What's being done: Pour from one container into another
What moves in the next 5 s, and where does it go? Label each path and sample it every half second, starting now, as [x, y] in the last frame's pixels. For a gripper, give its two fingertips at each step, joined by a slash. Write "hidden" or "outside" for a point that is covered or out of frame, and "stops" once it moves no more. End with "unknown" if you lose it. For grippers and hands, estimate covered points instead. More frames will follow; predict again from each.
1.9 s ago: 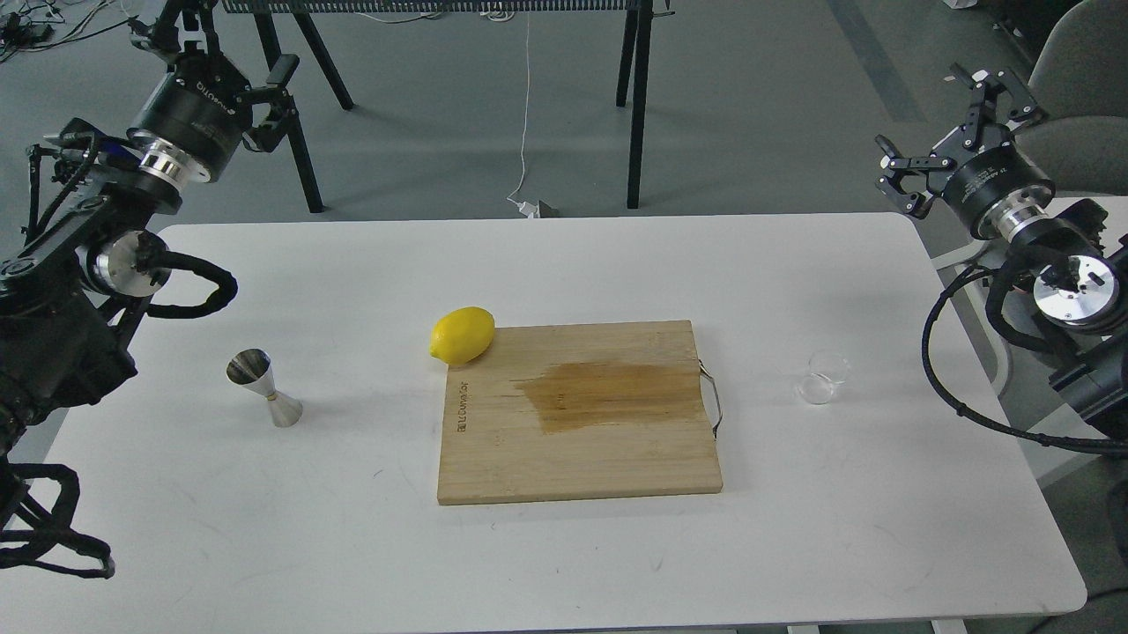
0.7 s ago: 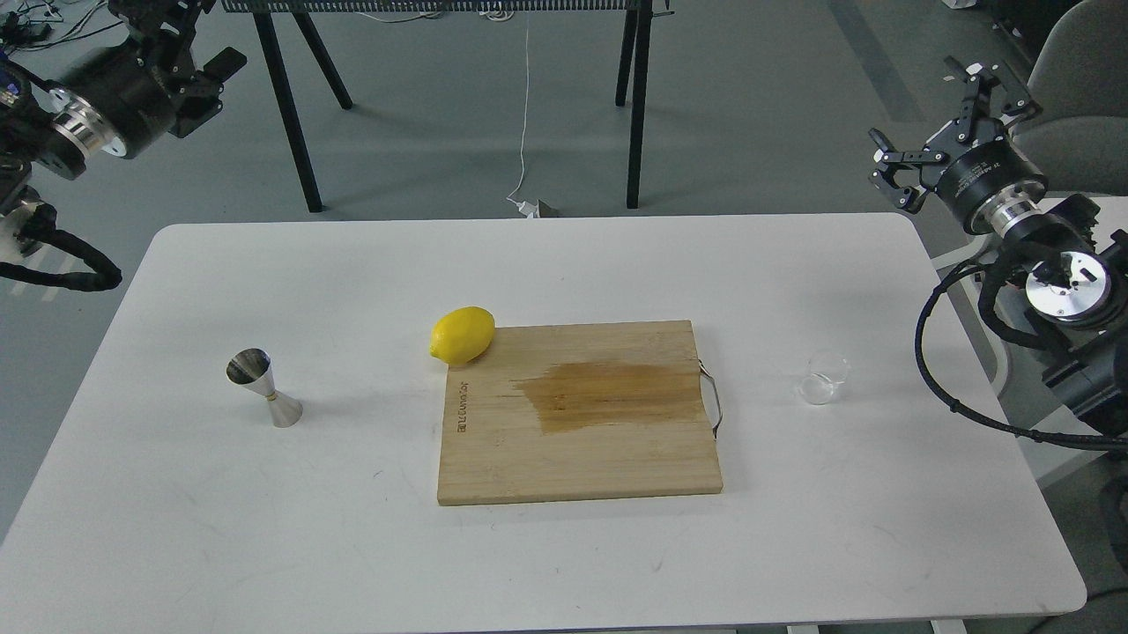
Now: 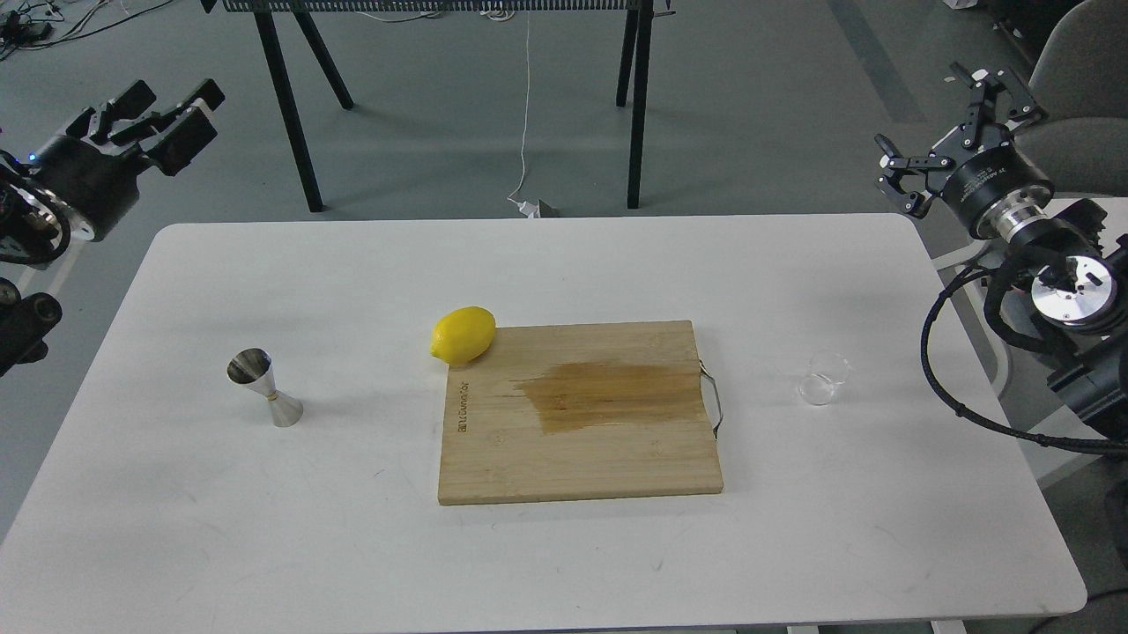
robot's left gripper: [216, 99]/[152, 97] [215, 181]/[151, 182] [245, 254]/[185, 254] [271, 302]/[214, 304] [297, 330]/[242, 330] [295, 337]/[241, 338] [301, 350]/[246, 352] [306, 359]/[252, 362] [310, 367]/[256, 371] [317, 380]/[266, 384] [309, 378]/[263, 381]
robot's right gripper: [957, 68]/[885, 133] [954, 79]/[885, 143] [964, 94]/[896, 157] [955, 101]/[889, 164] [957, 101]/[892, 164] [954, 102]/[889, 165] [954, 102]/[889, 165] [954, 105]/[889, 168] [954, 109]/[889, 172] [953, 114]/[889, 176] [953, 121]/[889, 182]

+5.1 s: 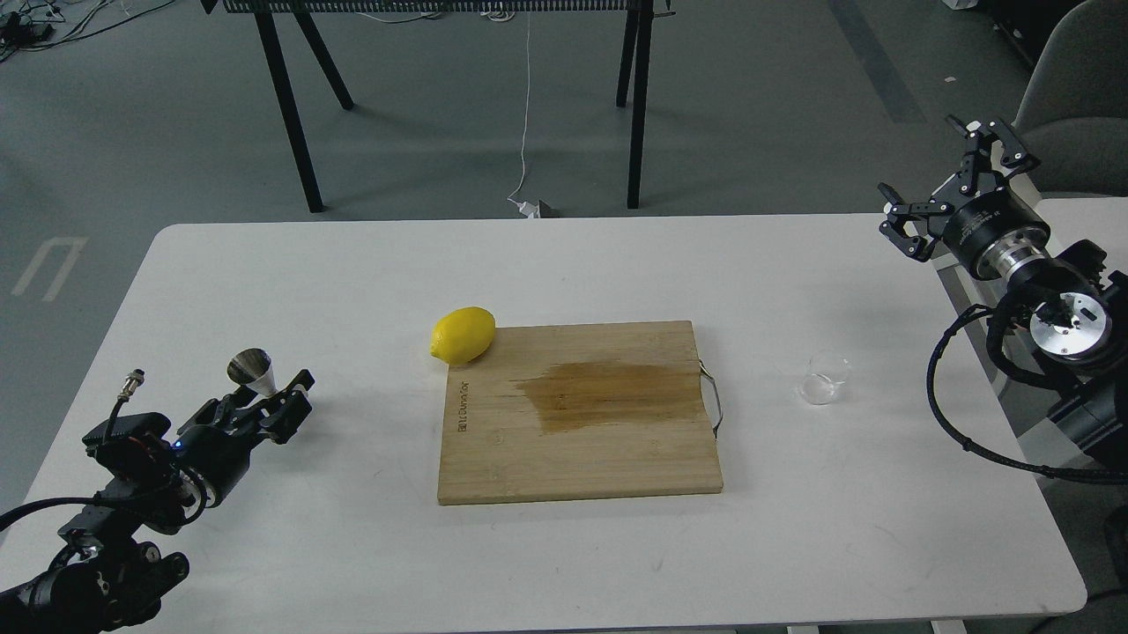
steel double-cone jigger: [264, 387] [264, 387] [264, 387] [261, 386] [250, 382] [249, 361] [263, 272] [375, 203] [510, 230] [532, 286] [554, 341]
robot's left gripper: [309, 378]/[264, 381] [311, 379]/[271, 383] [306, 374]/[273, 376] [294, 375]/[272, 376] [284, 373]/[272, 374] [281, 358]/[270, 358] [287, 257]/[275, 257] [401, 184]/[390, 181] [561, 233]/[550, 227] [606, 319]/[597, 310] [590, 350]/[581, 342]
robot's right gripper: [952, 120]/[888, 181] [956, 93]/[889, 157] [955, 93]/[889, 157] [955, 97]/[888, 160] [953, 102]/[887, 165] [953, 103]/[887, 166] [965, 79]/[897, 144] [945, 78]/[882, 145] [939, 109]/[882, 174] [946, 93]/[883, 157] [952, 90]/[889, 154]

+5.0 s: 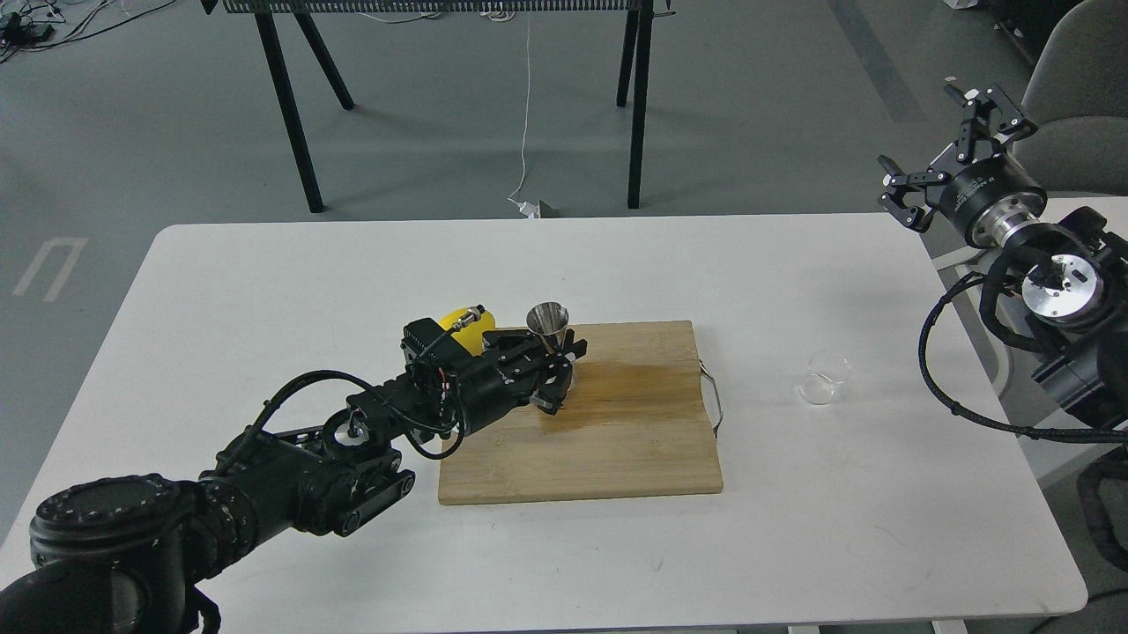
steel double-cone jigger: [555, 343] [559, 357] [564, 365] [562, 372] [564, 384] [567, 393] stops
robot's left gripper: [587, 350]/[578, 342] [555, 362]/[545, 355] [596, 370]/[586, 361] [597, 377]/[581, 364] [599, 386]/[580, 370] [610, 398]/[576, 370] [608, 411]/[570, 379] [607, 408]/[568, 377] [616, 417]/[576, 386] [598, 411]/[559, 382] [578, 414]/[538, 387]

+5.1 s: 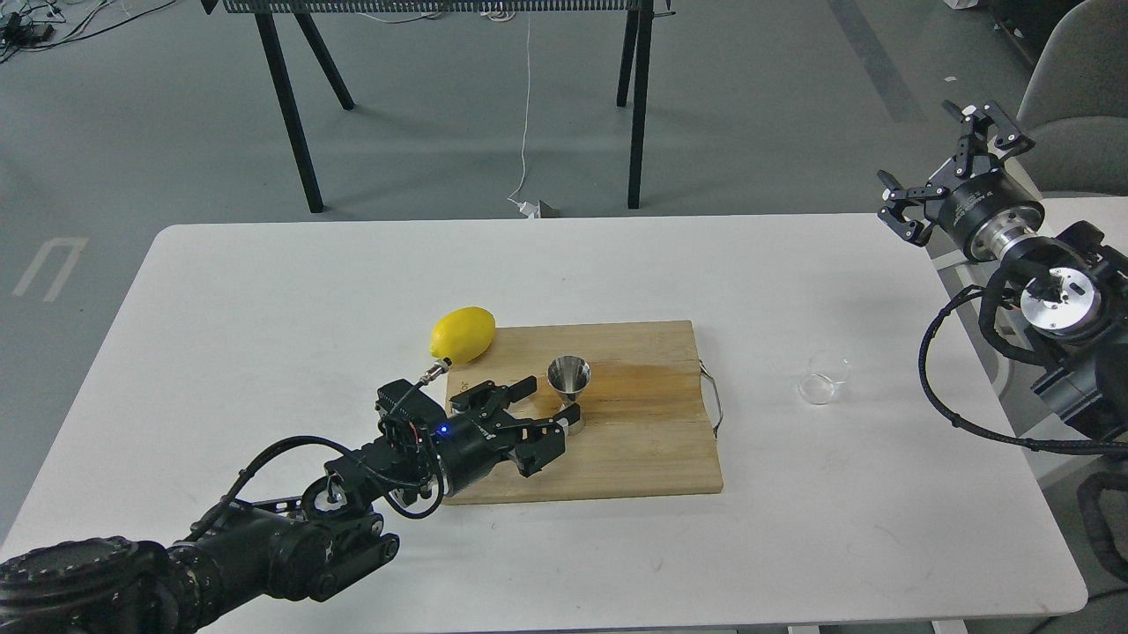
robot's left gripper: [578, 416]/[538, 388] [554, 417]/[515, 390] [517, 413]/[477, 389] [465, 398]/[425, 375] [303, 263]/[260, 267] [288, 150]/[283, 193] [303, 118]/[320, 173] [322, 150]/[337, 203] [318, 173]/[332, 226] [325, 183]/[340, 235] [320, 189]/[334, 242]
robot's right gripper: [950, 107]/[888, 169] [950, 111]/[888, 173] [949, 117]/[888, 178] [951, 120]/[889, 181] [945, 119]/[884, 180] [915, 116]/[855, 179] [989, 75]/[908, 137] [1010, 162]/[922, 177] [1033, 218]/[947, 222] [961, 304]/[883, 311] [908, 354]/[836, 363]

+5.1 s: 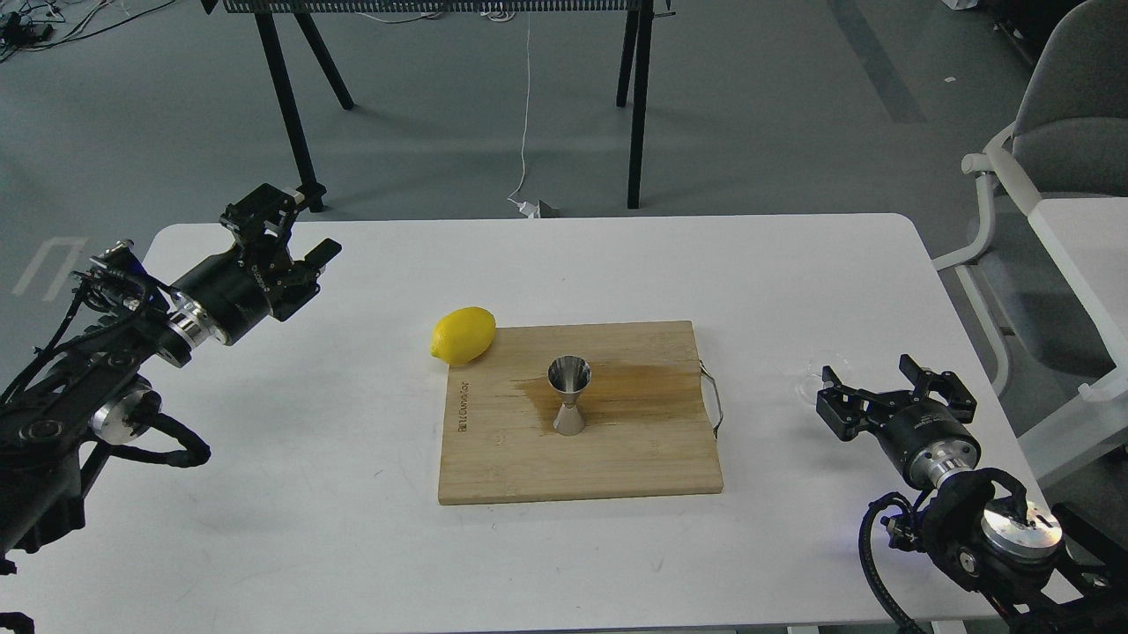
small clear glass cup: [825, 377] [825, 377] [825, 377] [825, 377] [825, 377] [825, 377] [825, 377] [825, 377] [815, 368] [801, 356] [739, 313]
robot's left gripper: [320, 190]/[334, 242] [323, 194]/[337, 247] [322, 195]/[336, 248] [320, 200]/[334, 253] [318, 202]/[332, 255] [316, 205]/[331, 259] [316, 206]/[330, 261] [314, 208]/[329, 262] [310, 211]/[324, 265] [309, 211]/[324, 266] [320, 212]/[334, 266]
robot's right gripper: [904, 360]/[832, 369] [894, 375]/[824, 383] [881, 383]/[812, 392] [877, 379]/[809, 388] [874, 377]/[806, 385] [860, 370]/[794, 378] [860, 374]/[798, 383] [842, 369]/[806, 375] [839, 368]/[807, 374] [816, 346]/[785, 356] [767, 301]/[737, 318]

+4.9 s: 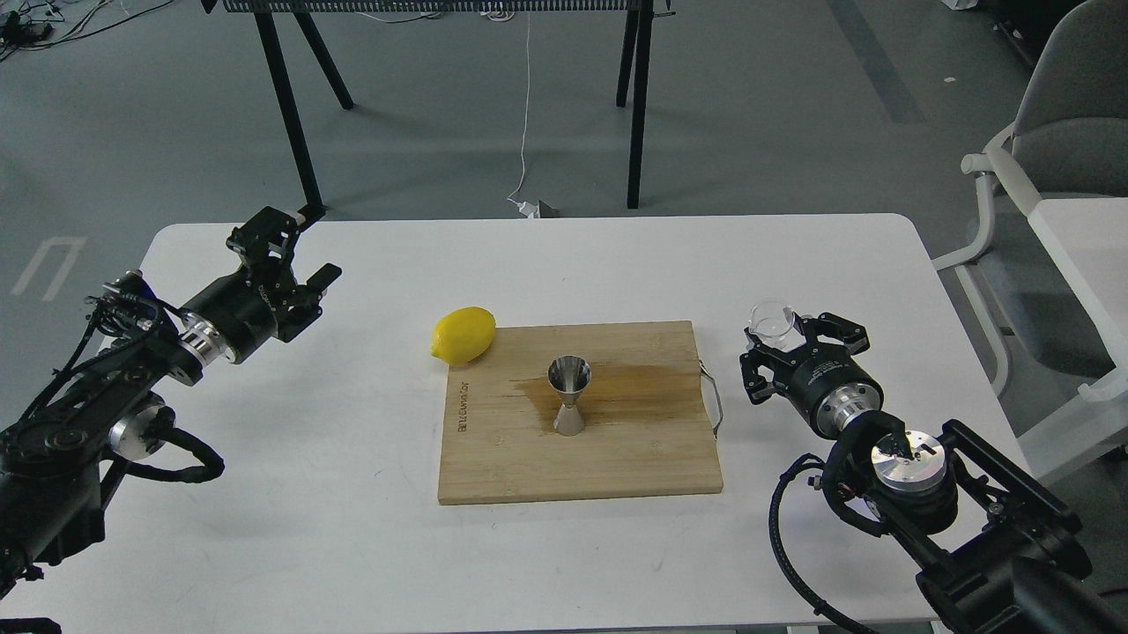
small clear glass cup: [772, 326] [661, 282] [584, 291] [592, 307] [596, 320] [592, 324] [584, 326] [585, 327] [580, 329] [573, 332] [569, 336]
robot's right gripper: [788, 315]/[757, 330] [681, 265]/[655, 290] [590, 270]/[569, 301] [599, 286]/[584, 320] [602, 287]/[595, 324] [595, 290]/[593, 327] [583, 291]/[589, 326] [586, 292]/[596, 325] [580, 288]/[596, 317] [559, 297]/[580, 323] [557, 304]/[580, 327]

